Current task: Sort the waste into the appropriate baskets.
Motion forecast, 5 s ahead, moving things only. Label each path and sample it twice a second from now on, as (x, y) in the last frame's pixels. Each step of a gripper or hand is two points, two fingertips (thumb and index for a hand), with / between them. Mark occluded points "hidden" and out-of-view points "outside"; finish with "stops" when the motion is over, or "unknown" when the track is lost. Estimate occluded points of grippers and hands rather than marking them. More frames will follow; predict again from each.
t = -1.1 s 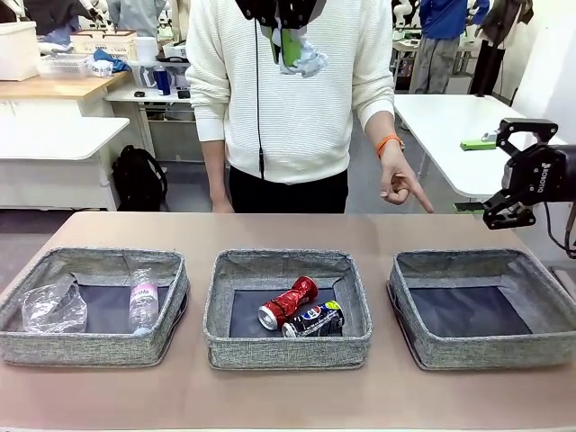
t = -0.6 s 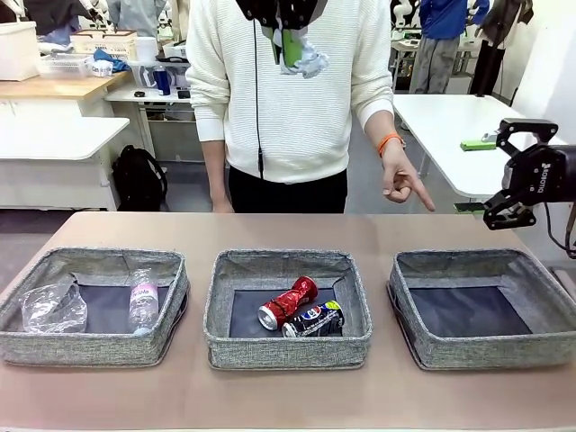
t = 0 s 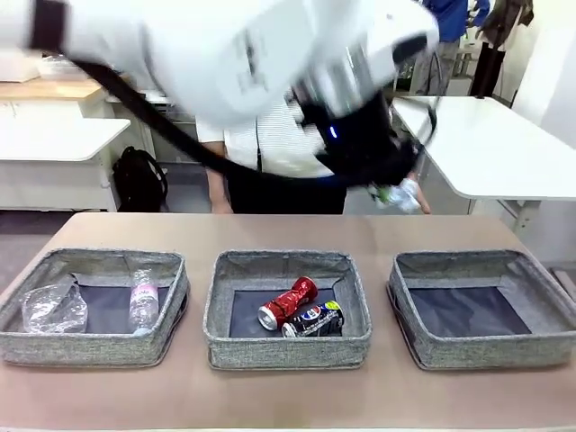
crumpled white paper: (396, 193) (456, 229) (485, 244) (483, 260) (458, 306) (446, 327) stops
hand on the left: (230, 223)/(224, 239) (230, 223)/(223, 239) (229, 223)/(223, 238) (229, 222)/(223, 238) (229, 222)/(222, 238) (228, 222)/(221, 238) (222, 222)/(215, 238) (213, 222)/(207, 238) (204, 222)/(198, 238) (209, 224)/(203, 240) (221, 224)/(215, 239)
hand on the right: (383, 195)/(428, 213) (382, 196)/(428, 214) (383, 197)/(430, 215) (385, 199)/(431, 216) (385, 200)/(430, 218) (379, 195)/(411, 212) (362, 198)/(382, 214) (340, 211)/(354, 226) (319, 223)/(326, 239) (322, 225)/(328, 240) (329, 228)/(336, 243)
robot's left gripper: (386, 192)/(380, 191) (460, 241)/(454, 239) (491, 248)/(486, 246) (490, 250)/(479, 246) (504, 252)/(466, 238) (509, 247)/(454, 228) (431, 188)/(373, 180) (238, 167)/(195, 183) (55, 179)/(53, 219) outside outside
robot's right gripper: outside outside outside outside outside outside outside (505, 206)/(509, 148) (463, 195)/(462, 138) (490, 181)/(496, 122) (481, 184)/(484, 125)

